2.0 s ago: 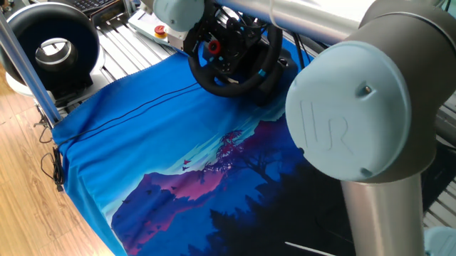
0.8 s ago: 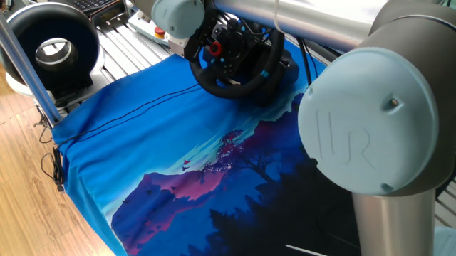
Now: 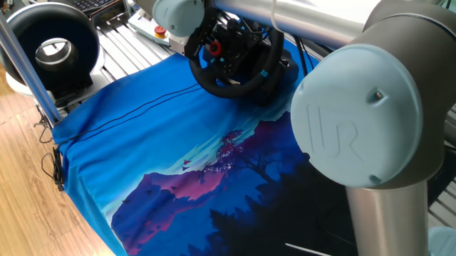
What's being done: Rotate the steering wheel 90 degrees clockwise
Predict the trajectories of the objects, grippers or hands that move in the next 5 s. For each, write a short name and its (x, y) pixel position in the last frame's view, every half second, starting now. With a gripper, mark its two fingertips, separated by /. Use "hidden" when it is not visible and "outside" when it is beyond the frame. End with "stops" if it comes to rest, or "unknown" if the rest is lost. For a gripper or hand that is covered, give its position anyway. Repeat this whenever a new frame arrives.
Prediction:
robot gripper: (217, 57)/(238, 26) (217, 56)/(239, 25) (218, 57)/(240, 25) (219, 60)/(242, 29) (217, 58)/(239, 26) (210, 52)/(232, 21) (202, 49)/(227, 17) (197, 50)/(222, 16) (195, 48)/(217, 14) stops

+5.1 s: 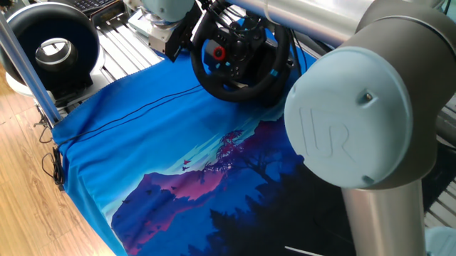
robot gripper: (193, 46)/(214, 12) (197, 35)/(215, 4) (198, 36)/(218, 4) (202, 51)/(227, 15) (209, 63)/(233, 23) (211, 67)/(234, 26) (211, 67)/(234, 26) (211, 67)/(234, 26) (205, 70)/(233, 28) (202, 63)/(244, 25) (208, 62)/(258, 29)

